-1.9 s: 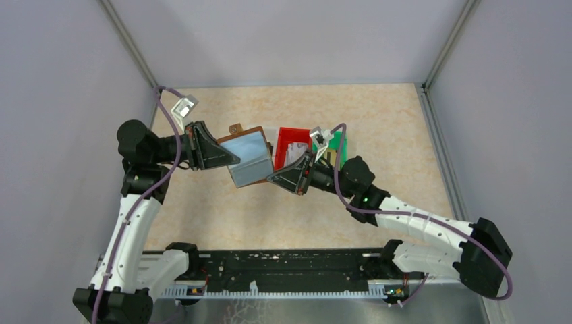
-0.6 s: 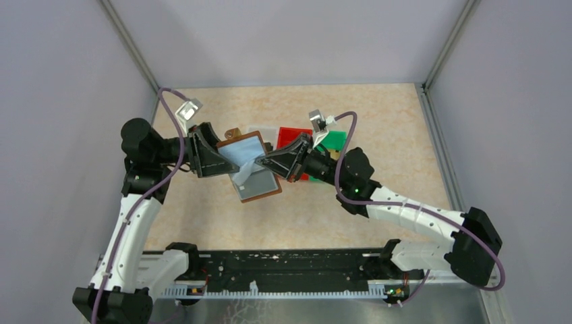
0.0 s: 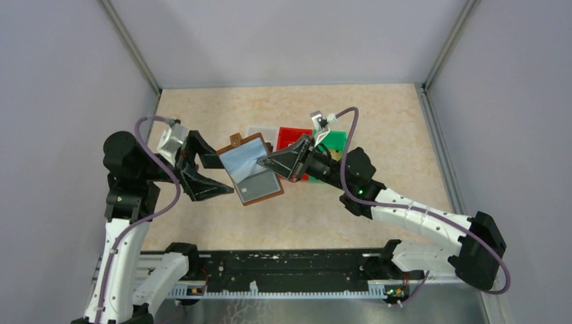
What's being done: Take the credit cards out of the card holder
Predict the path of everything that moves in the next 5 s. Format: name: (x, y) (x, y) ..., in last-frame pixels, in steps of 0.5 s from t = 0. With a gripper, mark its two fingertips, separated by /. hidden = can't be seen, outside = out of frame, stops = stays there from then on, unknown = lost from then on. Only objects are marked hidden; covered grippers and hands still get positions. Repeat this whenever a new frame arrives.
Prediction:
brown card holder: (250, 169) (247, 166) (245, 166) (244, 166) (244, 161) (245, 157) stops
dark credit card: (258, 186) (255, 184) (253, 184) (252, 183) (251, 179) (250, 174) stops
robot's left gripper: (237, 166)/(234, 189) (238, 173)/(237, 183) (239, 173)/(239, 177) (240, 172)/(239, 177) (241, 165)/(240, 165) stops
robot's right gripper: (259, 158)/(259, 158) (256, 157)/(256, 157) (253, 156)/(253, 156) (252, 157)/(252, 157) (255, 163)/(255, 159) (270, 182)/(269, 176) (275, 182)/(274, 180) (272, 178)/(272, 175) (270, 188)/(268, 181) (270, 182)/(269, 178) (270, 183)/(268, 179)

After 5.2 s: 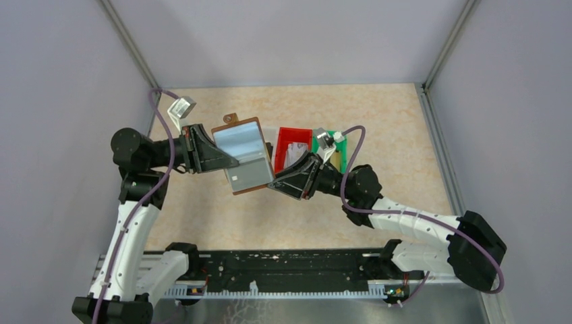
brown card holder: (243, 156) (242, 156) (242, 155) (242, 154) (244, 158) (246, 161) (248, 165) (251, 172) (254, 180) (258, 186) (263, 184)
robot's left gripper: (239, 162)/(238, 162) (238, 161)/(238, 162) (238, 161)/(238, 161) (238, 161)/(238, 161) (238, 163)/(238, 163) (239, 165)/(239, 166) (241, 156)/(238, 164) (233, 144)/(236, 168) (233, 157)/(241, 179) (239, 171)/(243, 188) (237, 165)/(240, 174)
robot's right gripper: (269, 182)/(268, 179) (269, 183)/(267, 176) (269, 184)/(267, 178) (267, 176)/(266, 172) (263, 169)/(261, 164) (254, 165)/(253, 160) (251, 163)/(251, 163) (249, 159)/(249, 159) (256, 173)/(256, 173) (257, 183)/(257, 183) (267, 176)/(267, 176)

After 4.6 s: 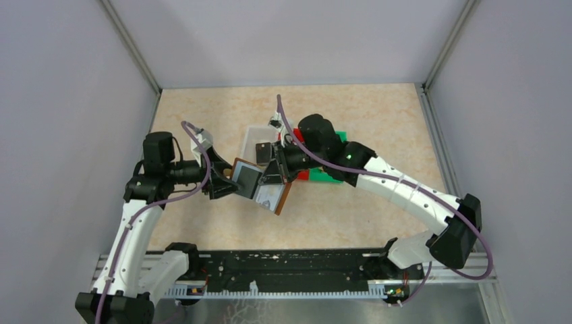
brown card holder: (259, 185) (265, 184) (269, 181) (269, 173) (269, 165) (263, 163) (256, 164) (253, 167) stops
dark credit card: (247, 180) (252, 179) (256, 176) (256, 167) (256, 159) (251, 157) (244, 159) (240, 162) stops
robot's left gripper: (240, 172)/(243, 188) (236, 163)/(239, 170) (233, 158)/(236, 164) (213, 140)/(226, 151) (228, 164)/(230, 178) (241, 169)/(242, 181) (240, 160)/(239, 170) (238, 156)/(236, 163) stops
robot's right gripper: (260, 181)/(260, 181) (268, 178)/(268, 178) (269, 179)/(269, 179) (273, 167)/(273, 167) (274, 158)/(274, 158) (261, 157)/(261, 157) (258, 161)/(258, 161) (254, 163)/(254, 163) (256, 162)/(256, 162) stops

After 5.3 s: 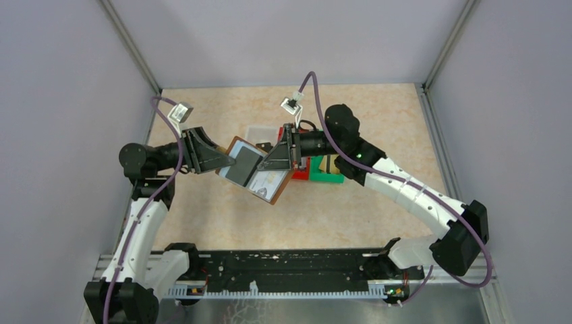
brown card holder: (255, 170) (255, 169) (255, 165) (253, 158) (249, 154) stops
dark credit card: (244, 166) (244, 165) (245, 162) (245, 156) stops
robot's left gripper: (238, 158)/(235, 161) (236, 160)/(235, 160) (236, 155)/(236, 156) (236, 151)/(236, 151) stops
robot's right gripper: (258, 167)/(258, 167) (258, 167)/(258, 167) (268, 150)/(274, 145) (272, 150)/(276, 147) (258, 162)/(261, 161) (251, 160)/(252, 160) (251, 158)/(251, 158) (253, 159)/(253, 159) (255, 159)/(256, 159) (252, 158)/(252, 158) (251, 157)/(251, 157)

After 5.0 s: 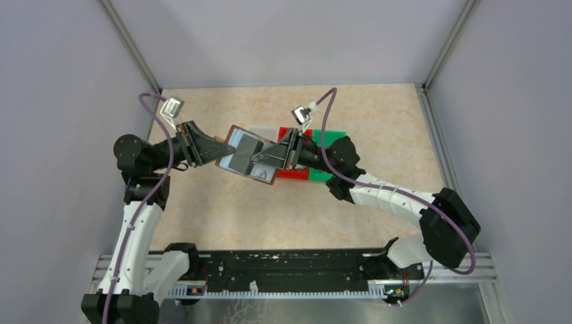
brown card holder: (249, 155) (249, 152) (247, 144) (242, 145) (243, 149) (243, 151) (244, 152) (245, 153) (248, 160) (249, 171) (249, 177)
dark credit card: (246, 155) (261, 158) (282, 150) (283, 135) (269, 132) hidden hidden hidden (264, 149) (263, 151) hidden
robot's left gripper: (235, 148)/(234, 149) (234, 147)/(234, 147) (232, 139)/(232, 140) (229, 142)/(229, 143) (226, 147)/(227, 148) (227, 149)/(227, 150) (227, 151)/(227, 152) (227, 151)/(228, 152) (230, 156)/(230, 157) (232, 165)/(231, 166) (232, 173)/(231, 174)
robot's right gripper: (252, 158)/(252, 158) (266, 162)/(266, 162) (288, 153)/(288, 153) (289, 138)/(289, 138) (270, 136)/(270, 136) (264, 142)/(264, 142) (263, 142)/(267, 143) (266, 122)/(281, 122) (280, 134)/(290, 128) (258, 161)/(256, 141) (240, 177)/(239, 171)

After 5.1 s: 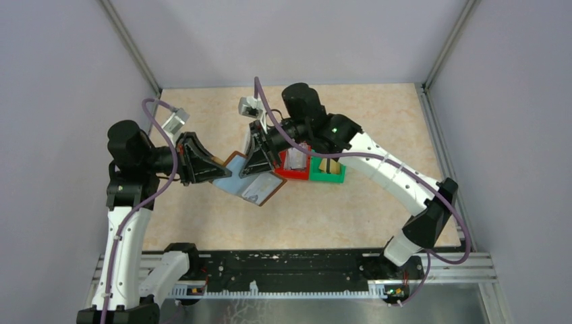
brown card holder: (249, 178) (251, 150) (246, 144) (241, 144) (243, 144) (239, 152) (238, 145) (240, 141) (243, 143) (242, 152) (242, 162)
robot's left gripper: (232, 172)/(231, 173) (232, 157)/(233, 175) (233, 159)/(232, 174) (232, 162)/(231, 167) (232, 163)/(232, 164) (232, 167)/(232, 167) (231, 159)/(234, 179) (232, 153)/(232, 170) (231, 151)/(229, 163) (230, 155)/(229, 158) (232, 158)/(232, 159)
robot's right gripper: (240, 175)/(239, 174) (249, 141)/(249, 141) (249, 132)/(249, 132) (244, 135)/(244, 135) (240, 134)/(244, 126) (245, 155)/(246, 149) (243, 145)/(243, 145) (250, 141)/(250, 141) (254, 145)/(254, 145) (251, 151)/(250, 150) (278, 126)/(288, 110)

